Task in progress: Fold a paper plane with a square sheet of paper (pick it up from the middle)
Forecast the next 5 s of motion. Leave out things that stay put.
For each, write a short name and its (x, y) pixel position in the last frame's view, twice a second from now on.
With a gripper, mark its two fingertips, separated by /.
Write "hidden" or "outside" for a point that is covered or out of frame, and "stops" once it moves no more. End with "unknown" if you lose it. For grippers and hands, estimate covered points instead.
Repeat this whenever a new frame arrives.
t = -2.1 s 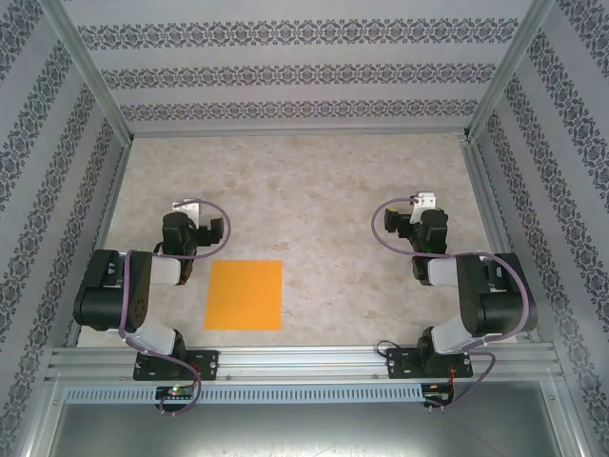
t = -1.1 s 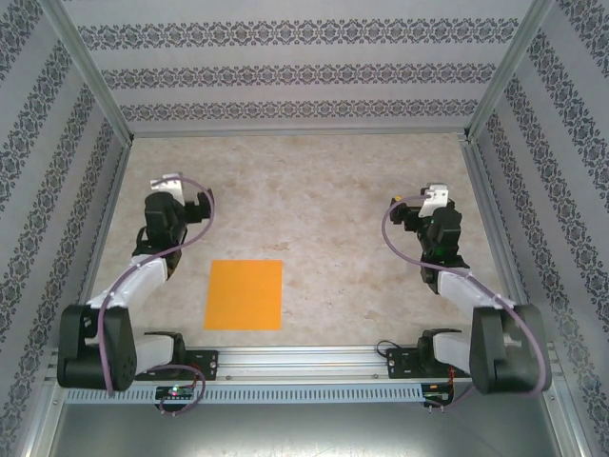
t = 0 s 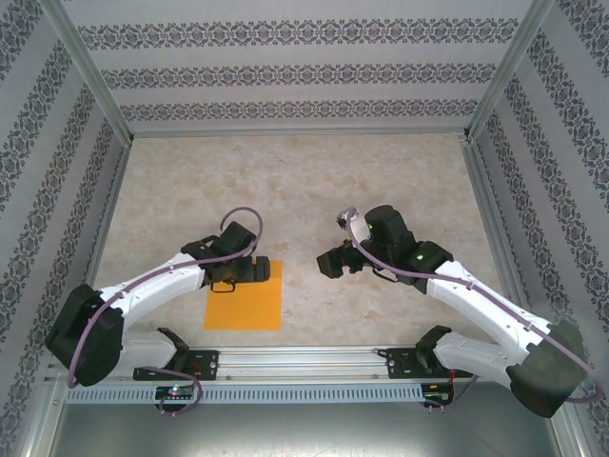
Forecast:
orange square paper sheet: (244, 294) (244, 294) (269, 271) (308, 247) (312, 246) stops
robot's left gripper: (229, 272)/(262, 271) (226, 288)/(260, 289) (252, 268)/(284, 268) (290, 243)/(321, 242) (294, 241)/(326, 240) (257, 239)/(288, 242) (238, 257)/(267, 256) (239, 259)/(267, 258) (239, 260)/(268, 259) stops
robot's right gripper: (319, 259)/(344, 244) (319, 259)/(345, 245) (327, 255)/(354, 244) (347, 251)/(375, 247) (346, 253)/(373, 251) (322, 249)/(354, 247) (304, 240)/(336, 238) (302, 245)/(333, 245) (302, 240)/(332, 241) (304, 239)/(330, 240) (307, 238)/(322, 238)

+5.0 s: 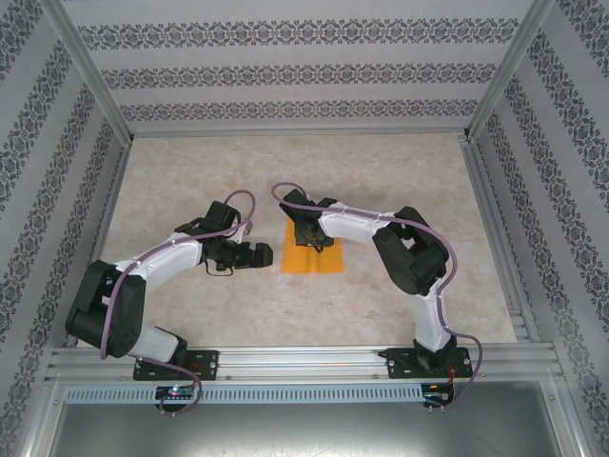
orange square paper sheet: (313, 243) (311, 238) (284, 229) (296, 253) (298, 255) (300, 255) (302, 255) (304, 255) stops
robot's left gripper: (241, 264)/(269, 262) (240, 262)/(269, 260) (233, 250)/(261, 245) (256, 253)/(276, 246) (285, 260)/(291, 258) (291, 264)/(297, 263) (293, 264)/(300, 262) (292, 260)/(301, 258) (287, 255)/(297, 254) stops
robot's right gripper: (307, 238)/(322, 238) (308, 231)/(314, 231) (285, 224)/(290, 225) (299, 247)/(305, 250) (303, 249)/(309, 252) (304, 248)/(314, 252) (309, 249)/(321, 251) (314, 252)/(323, 253) (319, 251)/(327, 253) stops

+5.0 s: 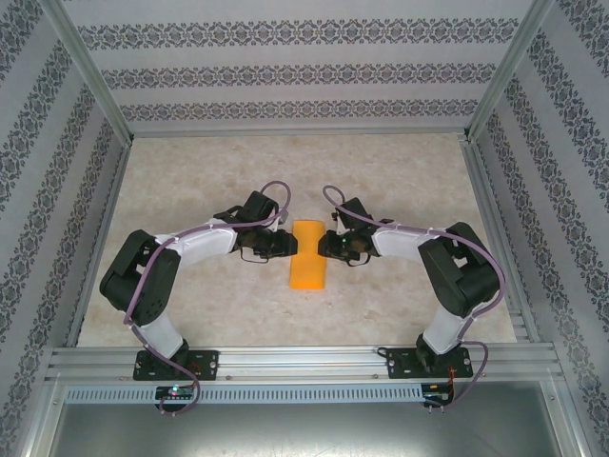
robot's right gripper: (321, 252)/(328, 253) (320, 252)/(327, 253) (319, 252)/(327, 254) (319, 252)/(327, 254) (318, 252)/(327, 254) (318, 253)/(327, 254) (318, 253)/(327, 254) (318, 253)/(327, 254) (318, 253)/(327, 254) (314, 251)/(326, 252) (313, 242)/(317, 242)

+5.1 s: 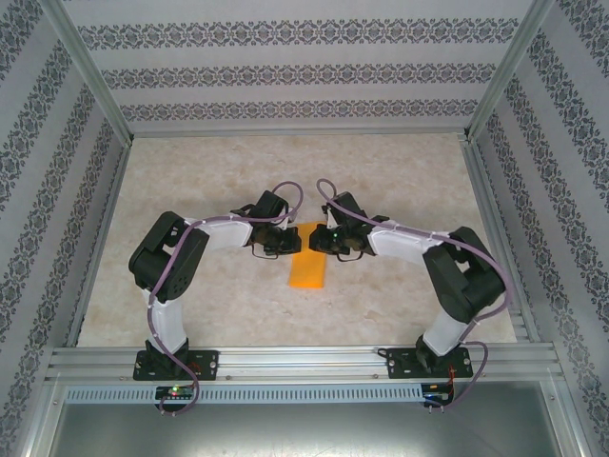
robot's right gripper: (311, 245)/(314, 245) (312, 249)/(314, 249) (313, 250)/(316, 251) (322, 246)/(323, 247) (318, 242)/(319, 242) (334, 238)/(336, 238) (316, 229)/(317, 229) (322, 229)/(323, 229) (335, 226)/(335, 226) (323, 233)/(324, 233) (313, 253)/(313, 253)

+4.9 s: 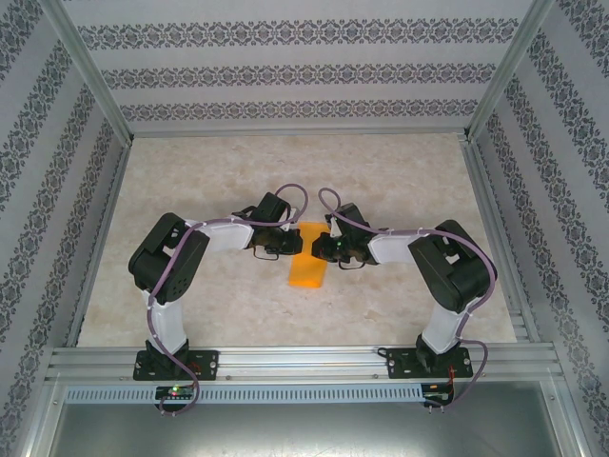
robot's right gripper: (313, 253)/(313, 253) (316, 258)/(317, 258) (324, 266)/(325, 267) (308, 263)/(309, 263) (317, 275)/(318, 275) (316, 273)/(317, 273) (306, 278)/(307, 278) (315, 288)/(315, 288) (318, 288)/(318, 288) (311, 284)/(312, 284) (328, 270)/(333, 271)

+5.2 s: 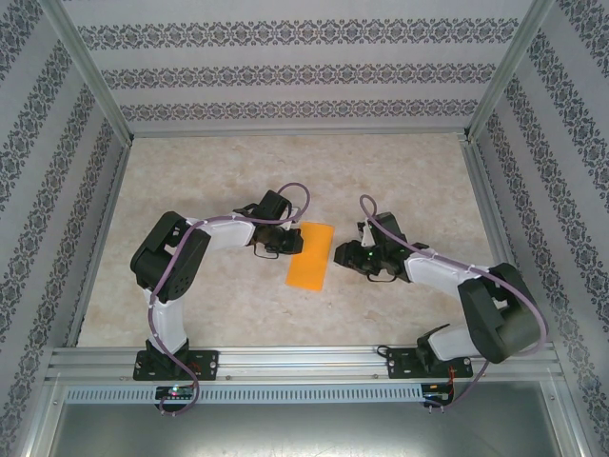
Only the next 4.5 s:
orange square paper sheet: (310, 256) (310, 256) (309, 256) (308, 255) (306, 257) (306, 243) (306, 224) (306, 211) stops
robot's left gripper: (298, 250)/(300, 250) (298, 250)/(300, 250) (298, 250)/(300, 250) (298, 250)/(300, 251) (297, 252)/(302, 252) (286, 250)/(302, 250) (278, 245)/(295, 242) (277, 246)/(294, 243) (282, 239)/(297, 236) (287, 239)/(291, 238)
robot's right gripper: (335, 259)/(344, 263) (327, 244)/(338, 250) (320, 233)/(331, 238) (313, 236)/(322, 240) (313, 237)/(317, 239) (315, 231)/(316, 231) (317, 203)/(317, 203) (319, 191)/(319, 191) stops

